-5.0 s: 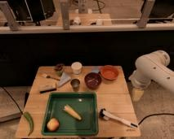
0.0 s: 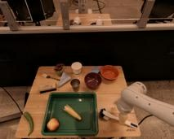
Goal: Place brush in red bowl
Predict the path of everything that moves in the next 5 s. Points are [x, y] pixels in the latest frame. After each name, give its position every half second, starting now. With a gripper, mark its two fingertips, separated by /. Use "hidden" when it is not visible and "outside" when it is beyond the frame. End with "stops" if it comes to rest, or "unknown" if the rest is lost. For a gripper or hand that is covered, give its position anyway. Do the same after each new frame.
white dish brush with black bristles: [118, 118] [118, 117] [118, 116] [118, 115] stops
robot's right gripper: [119, 123]/[114, 104] [117, 119]/[114, 107] [117, 118]/[114, 109] [119, 109]/[119, 108] [120, 112]/[118, 105] [122, 118]/[115, 100] [123, 119]/[114, 100] [124, 120]/[115, 101] [123, 121]/[114, 103] [123, 123]/[115, 105] [120, 119]/[117, 112]

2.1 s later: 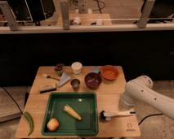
white dish brush with black bristles: [117, 114] [117, 114] [117, 114] [117, 114] [117, 114] [117, 114] [118, 114] [119, 113] [121, 113] [120, 111] [119, 107]
robot's right gripper: [120, 113]/[117, 104] [123, 119]/[114, 100] [123, 119]/[115, 101] [124, 120]/[115, 101] [123, 122]/[114, 103] [123, 123]/[115, 107] [120, 118]/[117, 112] [120, 116]/[119, 115] [122, 112]/[122, 111] [121, 110]/[121, 109] [122, 110]/[121, 109]

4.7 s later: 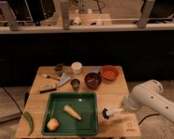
white dish brush with black bristles: [120, 111] [119, 105] [118, 98] [118, 92] [117, 87] [115, 82] [114, 78] [113, 75] [112, 73] stops
robot's right gripper: [121, 110]/[120, 109] [121, 106]/[121, 105] [120, 100]/[120, 98] [119, 92]/[118, 90] [118, 87]/[117, 86] [117, 82]/[116, 81] [115, 78]/[114, 77] [112, 76]/[112, 75] [111, 74]/[111, 73] [110, 73]/[109, 72] [109, 72]/[109, 71]

